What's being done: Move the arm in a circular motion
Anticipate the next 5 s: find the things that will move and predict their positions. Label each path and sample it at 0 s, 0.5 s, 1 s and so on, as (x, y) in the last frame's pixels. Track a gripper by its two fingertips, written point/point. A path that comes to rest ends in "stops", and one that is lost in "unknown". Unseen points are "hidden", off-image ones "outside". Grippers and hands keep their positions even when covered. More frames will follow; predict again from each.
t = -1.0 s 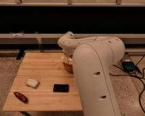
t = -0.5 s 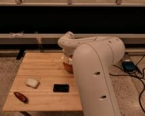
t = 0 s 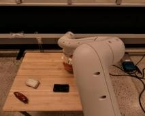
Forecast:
robot's right gripper: (64, 63)/(72, 53) (64, 63)/(72, 53) (64, 62)/(72, 52) (57, 59)/(64, 49) (43, 61)/(49, 49) (35, 71)/(38, 56) (33, 84)/(35, 67) (44, 88)/(47, 70) (62, 78)/(69, 63) (74, 68)/(82, 57) (70, 58)/(78, 48)

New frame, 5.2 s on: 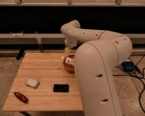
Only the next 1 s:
robot's right gripper: (65, 57)/(72, 47) (49, 61)/(55, 49) (39, 70)/(42, 56)

